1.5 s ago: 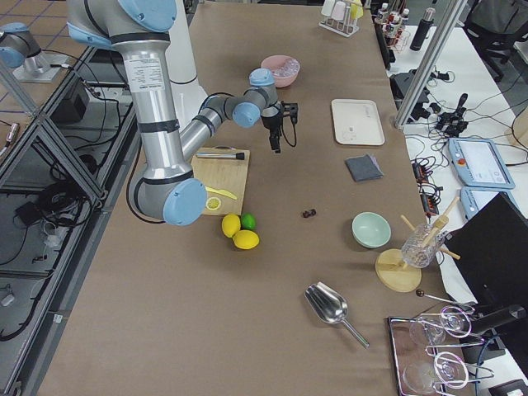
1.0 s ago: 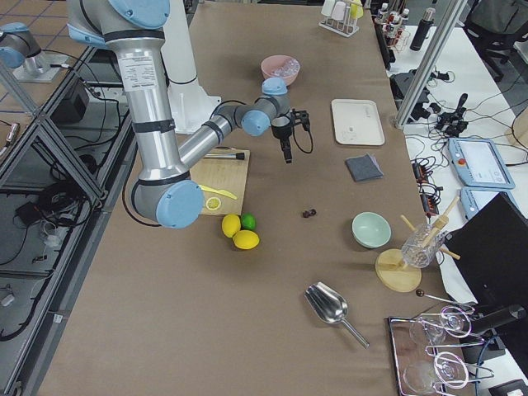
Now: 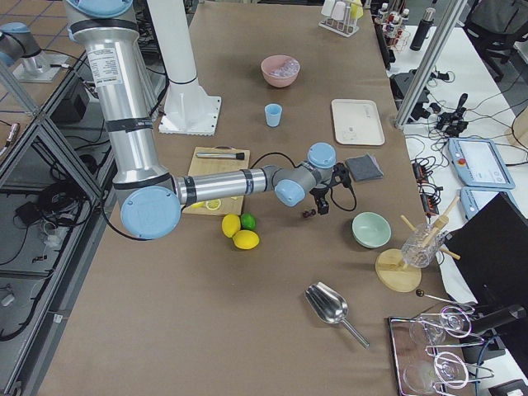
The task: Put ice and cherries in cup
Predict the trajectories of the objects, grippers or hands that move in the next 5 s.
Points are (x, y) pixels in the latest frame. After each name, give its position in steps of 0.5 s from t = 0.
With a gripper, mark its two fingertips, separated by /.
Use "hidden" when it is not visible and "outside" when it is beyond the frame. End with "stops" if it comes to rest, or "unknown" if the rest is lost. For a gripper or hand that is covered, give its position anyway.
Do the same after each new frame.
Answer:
dark red cherries: (309, 213) (309, 213) (309, 213) (310, 212) (312, 208) (313, 201) (309, 163) (299, 123) (292, 113) (286, 107) (280, 101)
robot's right gripper: (312, 191)/(320, 211) (310, 200)/(317, 217) (308, 206)/(311, 214) (307, 209)/(309, 216) (307, 211)/(308, 213) (310, 199)/(310, 200) (306, 158)/(306, 159) (296, 118)/(296, 118) (285, 93)/(285, 93) (281, 92)/(281, 92) (277, 98)/(277, 98)

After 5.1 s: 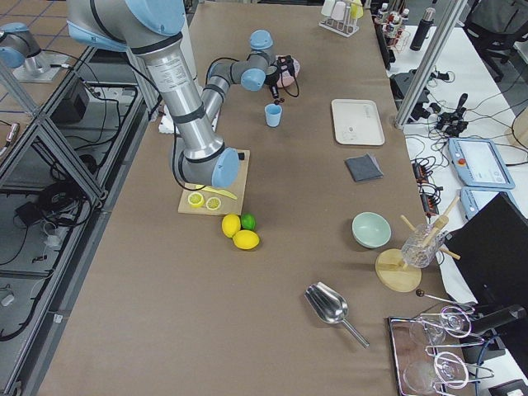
dark red cherries: (279, 101) (277, 105) (275, 110) (273, 113) hidden hidden hidden (273, 113) stops
robot's right gripper: (276, 99)/(276, 99) (270, 102)/(272, 106) (265, 98)/(268, 112) (285, 102)/(289, 119) (300, 128)/(308, 146) (307, 178)/(322, 197) (277, 234)/(293, 259) (266, 247)/(278, 274) (265, 259)/(272, 291) (269, 263)/(268, 294) (271, 259)/(271, 289)

